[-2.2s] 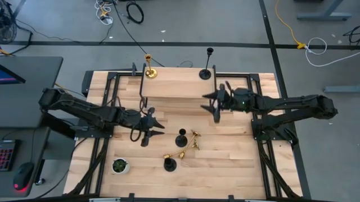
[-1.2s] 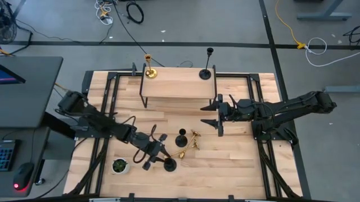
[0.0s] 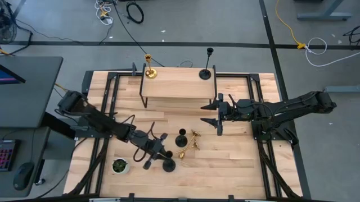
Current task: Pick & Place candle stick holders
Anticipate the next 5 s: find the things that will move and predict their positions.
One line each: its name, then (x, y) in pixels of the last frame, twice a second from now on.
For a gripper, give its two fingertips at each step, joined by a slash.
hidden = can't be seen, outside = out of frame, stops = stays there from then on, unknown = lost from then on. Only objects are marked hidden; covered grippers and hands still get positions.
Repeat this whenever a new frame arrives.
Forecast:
black candlestick holder: (169, 162) (172, 138) (175, 115) (187, 111) (190, 111) (191, 111) (191, 111) (190, 109) (192, 108) (195, 94) (200, 79)
robot's left gripper: (171, 160)/(171, 160) (164, 139)/(164, 139) (173, 108)/(173, 108) (192, 108)/(192, 108) (193, 108)/(193, 108) (193, 108)/(193, 108) (193, 108)/(193, 108) (193, 108)/(193, 108) (192, 105)/(191, 111) (176, 106)/(175, 113) (172, 117)/(172, 123)
robot's right gripper: (200, 119)/(201, 108) (200, 119)/(201, 108) (199, 117)/(200, 107) (193, 113)/(195, 103) (193, 114)/(194, 103) (188, 114)/(190, 105) (189, 110)/(189, 109) (189, 108)/(189, 108) (190, 107)/(190, 107) (194, 94)/(194, 94) (199, 77)/(199, 77)

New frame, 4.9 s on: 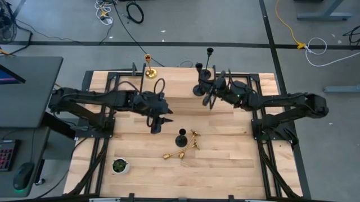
black candlestick holder: (199, 81) (205, 74) (209, 73) stops
robot's left gripper: (173, 114)/(173, 121) (173, 124)/(173, 130) (173, 128)/(173, 135) stops
robot's right gripper: (198, 80)/(198, 80) (204, 69)/(204, 69) (208, 73)/(208, 73) (207, 74)/(207, 74) (207, 73)/(207, 73) (207, 73)/(207, 73) (206, 73)/(206, 73) (205, 74)/(206, 73) (203, 76)/(206, 73) (204, 81)/(209, 74) (210, 91)/(214, 83)

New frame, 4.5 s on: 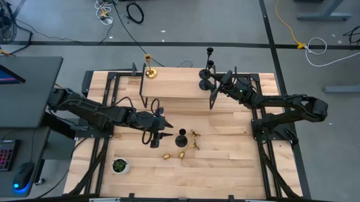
black candlestick holder: (182, 138) (182, 138) (182, 138) (181, 138) (181, 138) (181, 135) (183, 118) (187, 109) (189, 111) (191, 110) (200, 104)
robot's left gripper: (173, 128)/(173, 134) (173, 128)/(173, 134) (179, 133)/(178, 140) (185, 137)/(185, 144) (185, 137)/(185, 139) (184, 135)/(184, 136) (186, 116)/(186, 116) (190, 107)/(190, 107) (193, 109)/(193, 109) (192, 109)/(192, 109) (187, 105)/(187, 109)
robot's right gripper: (204, 81)/(209, 74) (210, 91)/(214, 83) (210, 114)/(210, 104) (211, 116)/(212, 105) (211, 115)/(212, 105) (210, 117)/(211, 107) (207, 116)/(208, 106) (197, 114)/(199, 104) (183, 116)/(184, 108) (184, 109)/(184, 109) (188, 105)/(188, 105)

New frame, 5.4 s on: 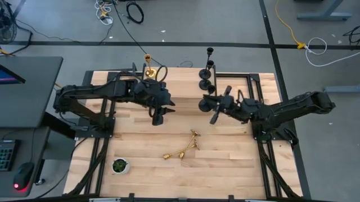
black candlestick holder: (208, 99) (210, 91) (207, 86) (206, 84) (206, 84) (209, 86) stops
robot's left gripper: (175, 106)/(175, 111) (168, 113)/(168, 117) (162, 119)/(162, 122) stops
robot's right gripper: (202, 97)/(202, 96) (206, 87)/(206, 87) (203, 82)/(203, 82) (202, 81)/(202, 81) (202, 82)/(202, 82) (205, 84)/(205, 84) (204, 86)/(205, 85) (203, 86)/(206, 82) (204, 86)/(208, 80) (207, 87)/(212, 80) (211, 97)/(214, 89)

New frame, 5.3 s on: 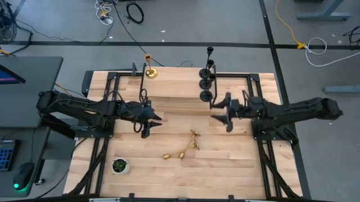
gold candlestick holder: (182, 150) (182, 150) (182, 150) (182, 150) (182, 150) (182, 151) (183, 151) (180, 149) (176, 142) (177, 126) (177, 113)
robot's right gripper: (209, 114)/(209, 106) (201, 145)/(200, 135) (186, 154)/(186, 145) (182, 153)/(181, 147) (179, 156)/(178, 151) (179, 154)/(178, 148) (180, 152)/(180, 150) (176, 149)/(176, 149) (175, 133)/(175, 133) (169, 122)/(169, 122) (171, 110)/(171, 110)

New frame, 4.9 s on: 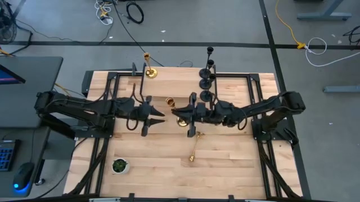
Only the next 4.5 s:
gold candlestick holder: (177, 113) (173, 114) (172, 115) (172, 114) (172, 114) (172, 113) (170, 106) (158, 89) (150, 78) (148, 73)
robot's left gripper: (165, 116)/(165, 121) (167, 111)/(167, 116) (166, 109)/(166, 114) (170, 106)/(170, 111) (172, 105)/(172, 109) (172, 107)/(172, 107) (170, 100)/(170, 100) (157, 86)/(157, 86) (149, 72)/(150, 72) (147, 67)/(147, 67)
robot's right gripper: (171, 111)/(171, 111) (167, 114)/(167, 114) (166, 113)/(166, 113) (166, 113)/(166, 113) (166, 113)/(166, 113) (166, 113)/(166, 112) (166, 107)/(167, 104) (167, 109)/(168, 105) (166, 114)/(168, 109) (166, 114)/(168, 109)

